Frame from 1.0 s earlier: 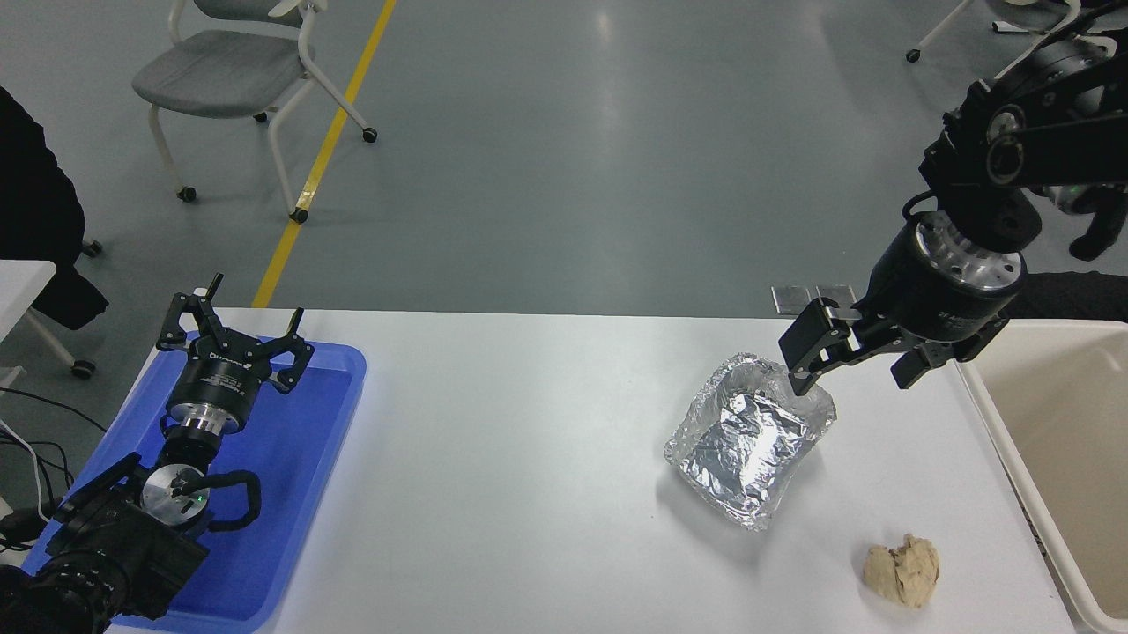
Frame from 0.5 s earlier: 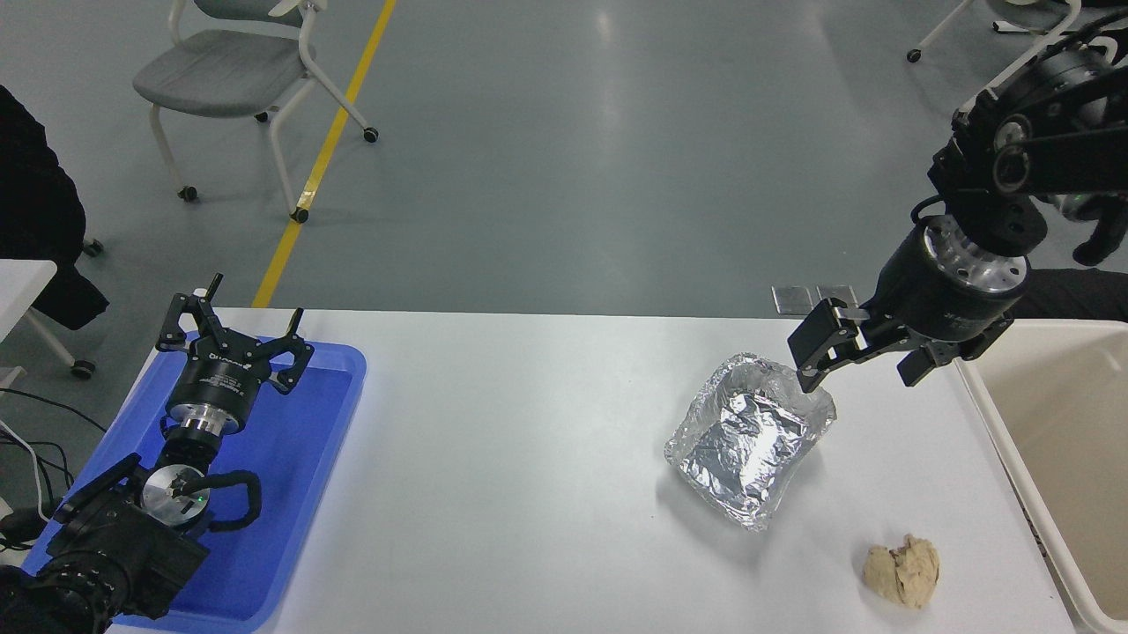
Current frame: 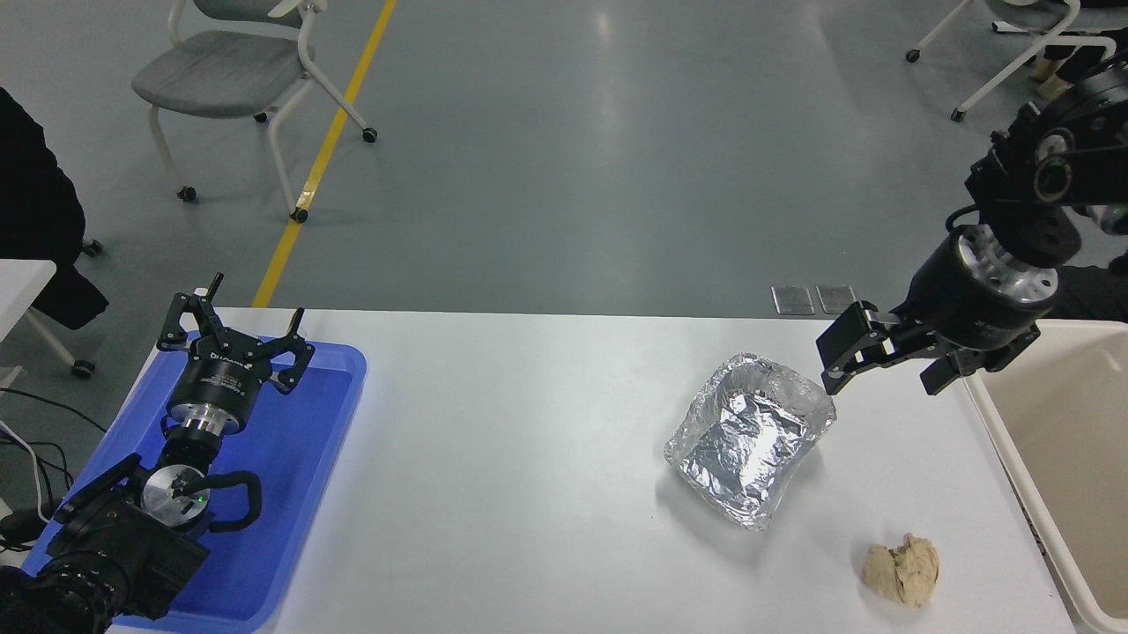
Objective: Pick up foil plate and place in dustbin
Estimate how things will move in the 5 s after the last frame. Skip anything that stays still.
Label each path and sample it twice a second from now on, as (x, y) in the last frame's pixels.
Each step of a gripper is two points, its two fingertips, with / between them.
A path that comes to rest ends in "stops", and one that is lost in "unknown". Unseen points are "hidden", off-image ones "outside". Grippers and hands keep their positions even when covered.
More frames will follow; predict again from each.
silver foil plate: (749, 440) (749, 440) (749, 440) (749, 440) (749, 440) (753, 435) (822, 357) (873, 307) (922, 289) (1087, 311) (1120, 389)
robot's right gripper: (834, 381)/(926, 383) (838, 389)/(922, 395) (796, 409)/(869, 421) (782, 445)/(842, 459) (800, 458)/(800, 458) (798, 416)/(798, 416) (874, 328)/(874, 328) (937, 259)/(937, 259) (979, 247)/(979, 247) outside outside

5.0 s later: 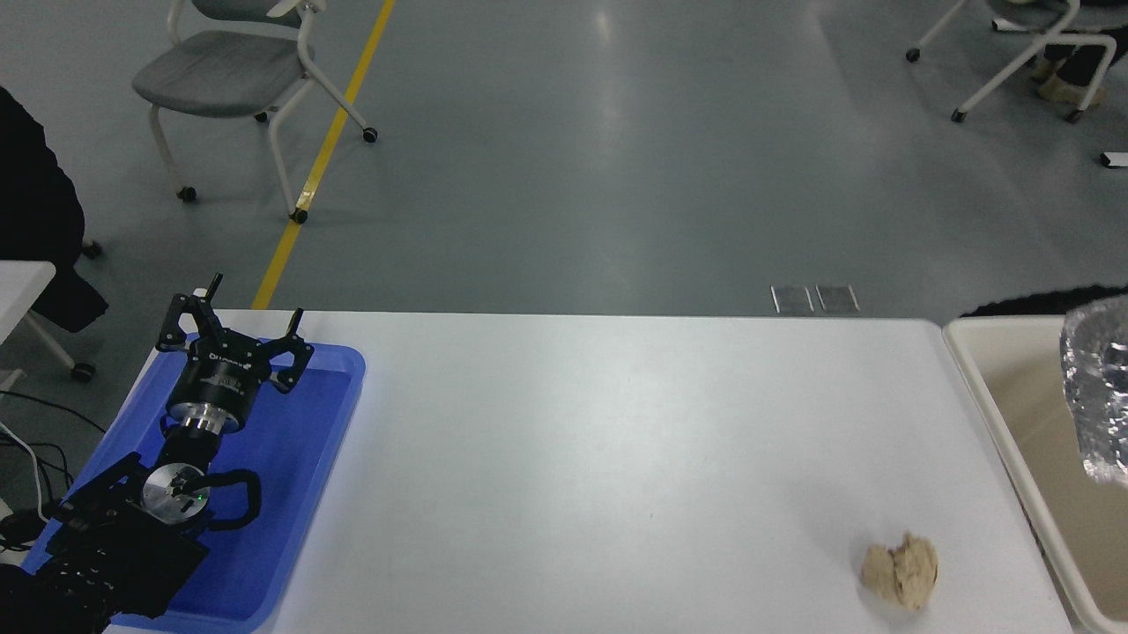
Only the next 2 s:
silver foil plate: (1121, 391) (1115, 444) (1099, 493) hidden hidden
robot's right gripper: outside outside (1126, 447)/outside (1087, 415)/outside (954, 382)/(1038, 384)

